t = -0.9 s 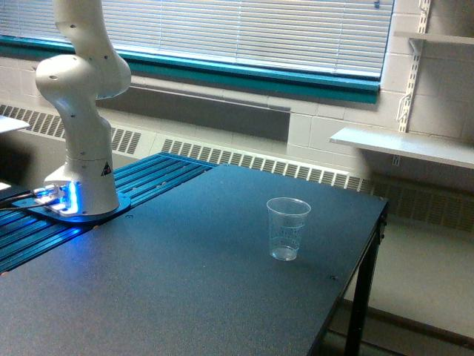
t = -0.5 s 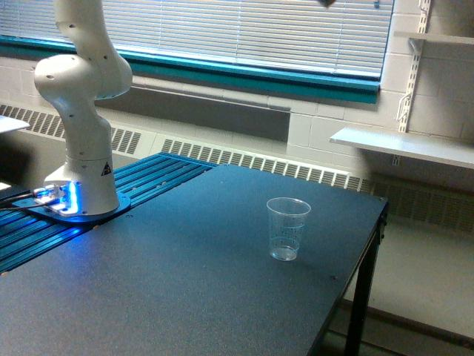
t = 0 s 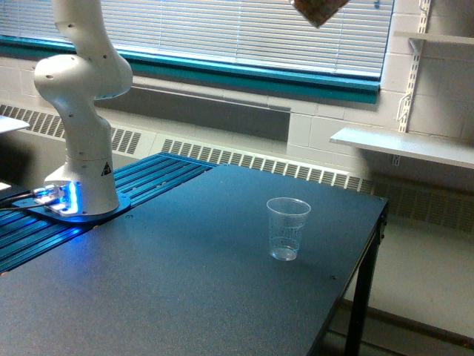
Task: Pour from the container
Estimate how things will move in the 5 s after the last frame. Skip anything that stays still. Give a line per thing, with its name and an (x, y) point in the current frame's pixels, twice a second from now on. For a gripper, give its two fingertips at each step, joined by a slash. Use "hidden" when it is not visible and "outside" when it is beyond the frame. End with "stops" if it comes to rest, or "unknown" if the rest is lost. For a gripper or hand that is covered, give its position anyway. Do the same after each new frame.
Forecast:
clear glass tumbler: (333, 0) (313, 15) (296, 41) (280, 73) (266, 102) (252, 124) (246, 141) (246, 149) (249, 154) (252, 157) (253, 158)
brown almonds: (321, 3) (300, 23) (283, 51) (267, 85) (253, 116) (239, 137) (233, 152) (235, 158) (238, 162) (241, 165) (244, 167)
gripper: outside (310, 13)/(312, 14) (293, 45)/(293, 46) (274, 87)/(274, 88) (262, 112)/(261, 113) (247, 135)/(247, 136) (242, 149)/(242, 149) (242, 157)/(241, 157) (248, 159)/(247, 159) (248, 163)/(247, 163) (249, 164)/(249, 164)

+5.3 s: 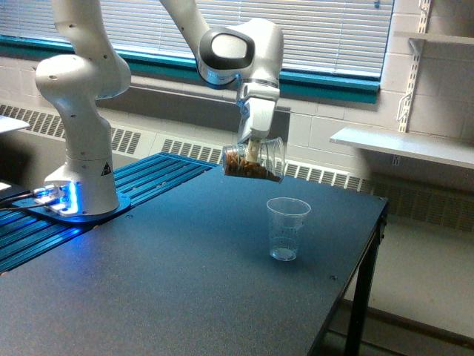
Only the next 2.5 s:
brown almonds: (245, 168) (253, 178) (261, 188) (272, 211) (283, 233) (288, 243)

